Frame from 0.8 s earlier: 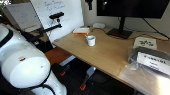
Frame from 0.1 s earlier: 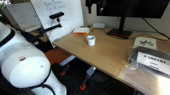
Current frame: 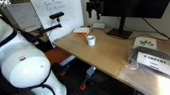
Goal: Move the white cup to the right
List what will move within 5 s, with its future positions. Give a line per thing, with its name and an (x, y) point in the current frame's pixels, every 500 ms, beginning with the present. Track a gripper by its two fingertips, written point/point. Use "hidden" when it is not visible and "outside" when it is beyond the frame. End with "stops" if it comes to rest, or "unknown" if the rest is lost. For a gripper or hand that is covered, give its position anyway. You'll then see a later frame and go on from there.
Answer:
white cup: (91, 41) (91, 41) (91, 41) (91, 41) (92, 41) (97, 40) (103, 41) (108, 44) (109, 46) (106, 47) (103, 48)
gripper: (98, 20)/(91, 18) (99, 36)/(94, 33) (98, 41)/(92, 37) (97, 42)/(92, 39) (96, 41)/(94, 40) (98, 40)/(97, 40) (109, 38)/(108, 38) (115, 42)/(114, 42) (113, 42)/(112, 43) (107, 44)/(107, 45) (104, 45)/(103, 46)

